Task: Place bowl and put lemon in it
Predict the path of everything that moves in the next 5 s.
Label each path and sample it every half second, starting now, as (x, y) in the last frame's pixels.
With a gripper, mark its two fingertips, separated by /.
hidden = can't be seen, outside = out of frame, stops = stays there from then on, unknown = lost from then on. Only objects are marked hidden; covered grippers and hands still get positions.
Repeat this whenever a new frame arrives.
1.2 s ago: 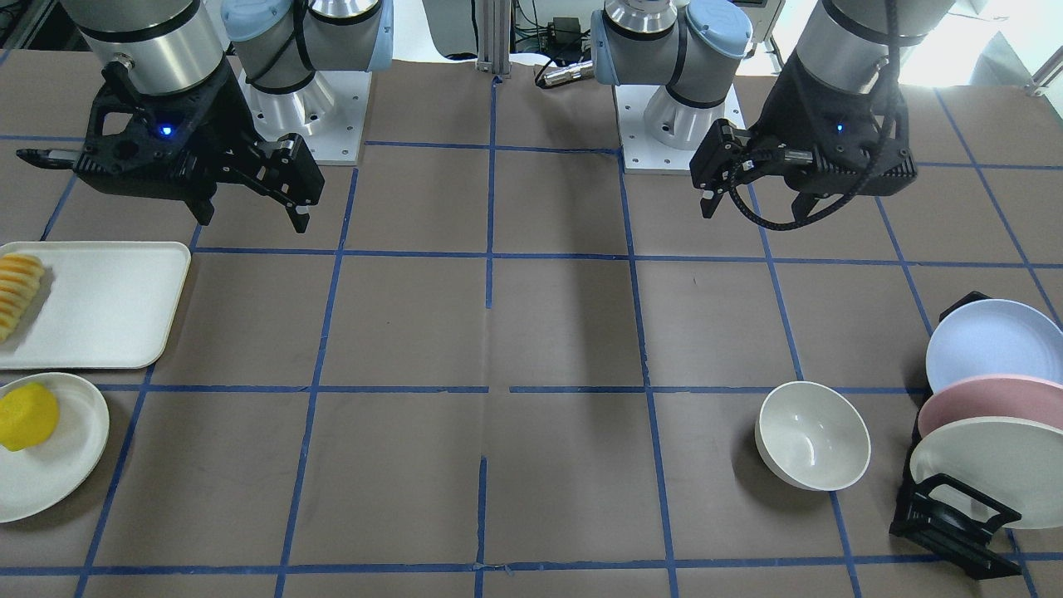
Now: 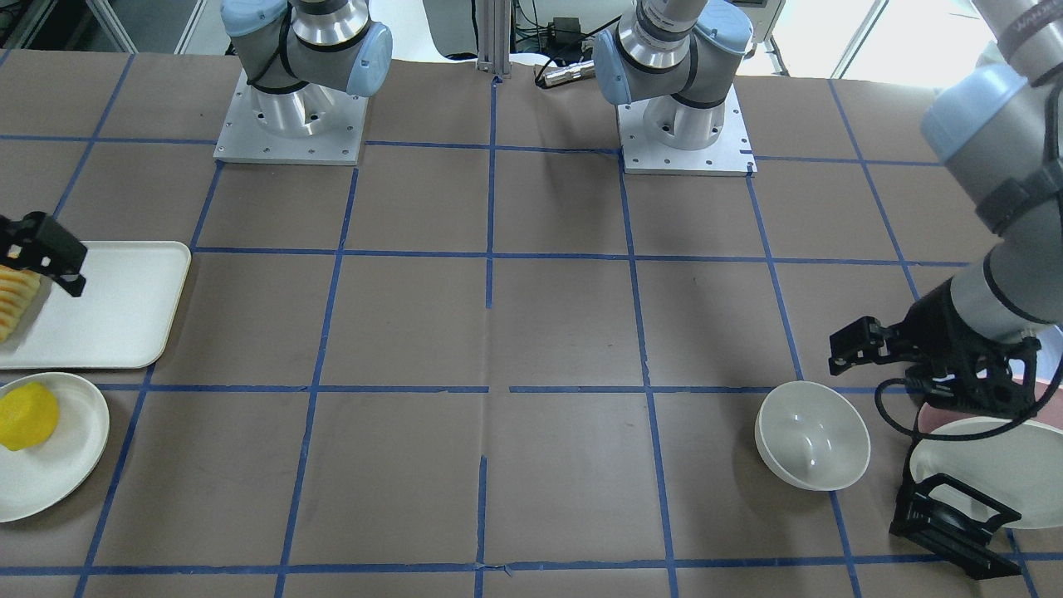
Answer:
white bowl: (812, 435) (812, 435) (812, 435) (807, 434) (802, 432) (725, 420) (595, 401) (505, 386) (487, 383) (488, 387) (489, 392)
yellow lemon: (27, 415) (27, 415) (26, 415) (16, 412) (6, 408) (37, 388) (98, 354) (184, 329) (296, 325) (369, 345) (441, 366)
robot's left gripper: (901, 377)/(830, 367) (897, 444)/(833, 431) (881, 455)/(824, 441) (859, 450)/(841, 446) (844, 447)/(844, 447) (782, 424)/(782, 424) (629, 392)/(629, 392) (555, 394)/(555, 394) (537, 388)/(532, 387) (613, 367)/(548, 364) (726, 285)/(649, 276)
robot's right gripper: (89, 289)/outside (27, 359)/outside (52, 398)/outside (66, 411)/(3, 427) (53, 413)/(8, 424) (28, 381)/outside (86, 346)/(32, 353) (244, 325)/(192, 327) (327, 317)/(278, 315) (353, 328)/(306, 326) (462, 358)/(418, 356)

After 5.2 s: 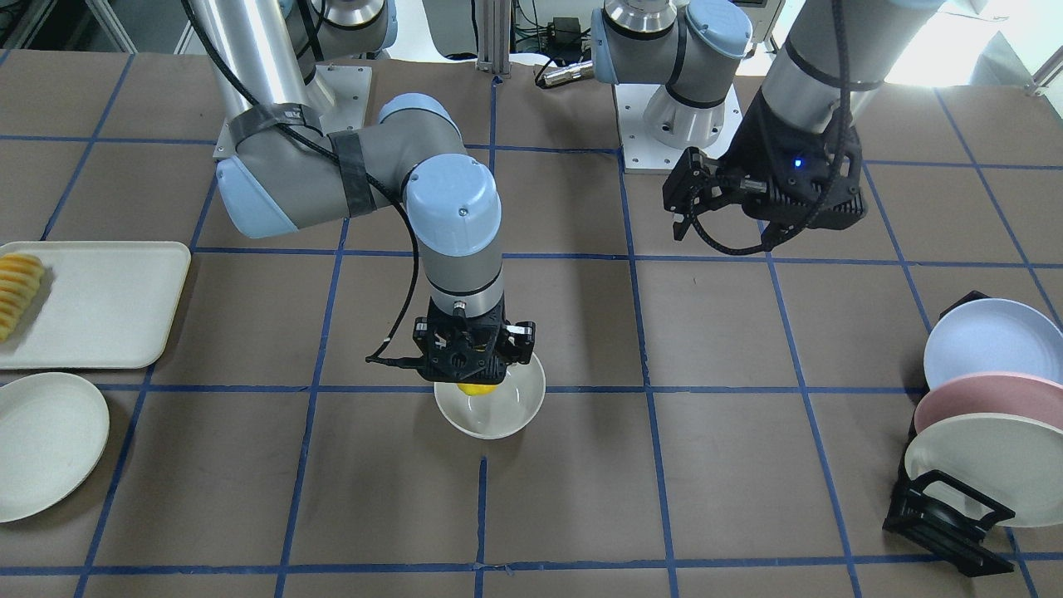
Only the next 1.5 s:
yellow lemon: (477, 375) (478, 383) (480, 391) (482, 397)
robot's left gripper: (757, 250)/(677, 241) (771, 227)/(690, 220) stops
robot's right gripper: (499, 366)/(457, 364) (512, 380)/(473, 378) (514, 381)/(470, 379) (524, 365)/(460, 362)

